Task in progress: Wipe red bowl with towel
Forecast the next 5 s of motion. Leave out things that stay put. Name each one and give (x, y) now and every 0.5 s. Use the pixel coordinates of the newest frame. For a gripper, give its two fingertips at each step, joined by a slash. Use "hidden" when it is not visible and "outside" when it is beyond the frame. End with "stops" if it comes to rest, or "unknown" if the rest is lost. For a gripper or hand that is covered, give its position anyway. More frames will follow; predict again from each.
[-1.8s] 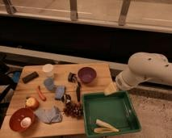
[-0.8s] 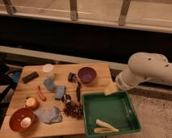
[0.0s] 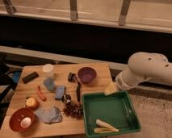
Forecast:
robot's right gripper: (107, 93)/(123, 87) (95, 96)/(109, 87) (74, 106)/(87, 93) (72, 108)/(85, 95) (64, 110)/(76, 97) (57, 110)/(68, 97) (53, 111)/(64, 97) (52, 111)/(62, 98) (48, 115)/(57, 102) (46, 118)/(55, 105) (54, 118)/(62, 105)

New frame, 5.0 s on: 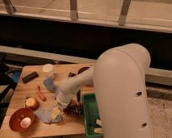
blue-grey towel: (49, 115) (49, 116) (47, 114) (41, 109) (33, 104) (26, 108) (19, 113) (19, 116) (24, 116) (29, 116) (22, 117)
red bowl: (22, 120) (22, 120) (22, 120) (22, 120) (22, 120) (22, 120) (22, 120) (23, 120) (24, 120) (26, 120) (25, 119)
robot's right gripper: (54, 118)/(62, 105) (55, 115)/(58, 110) (54, 112)/(55, 111) (50, 104)/(50, 103) (33, 102)/(34, 101) (29, 105)/(29, 104) (21, 111)/(22, 110) (20, 116)/(21, 115) (28, 118)/(29, 117) (32, 114)/(33, 113) (21, 112)/(21, 111)

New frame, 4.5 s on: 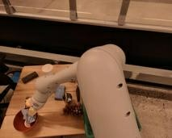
blue-grey towel: (29, 116) (22, 117) (24, 118) (28, 118) (24, 116) (24, 116) (29, 118) (31, 116) (26, 114) (22, 117) (25, 120)
robot's right gripper: (32, 114)/(33, 113) (21, 112)/(21, 111) (24, 116)/(25, 115) (34, 117)/(34, 116) (27, 111)/(28, 110) (22, 110)/(23, 109) (32, 117)/(33, 116) (37, 114)/(38, 113) (26, 107)/(27, 106) (20, 111)/(21, 110) (30, 117)/(30, 116)

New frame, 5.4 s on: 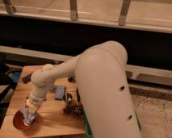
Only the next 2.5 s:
blue-grey towel: (28, 116) (21, 112) (19, 117) (20, 117) (21, 117) (21, 116)
robot's right gripper: (33, 111)/(33, 110) (23, 105)/(23, 104) (20, 111)/(21, 110) (32, 117)/(32, 116) (32, 111)/(33, 110) (23, 111)/(23, 110)

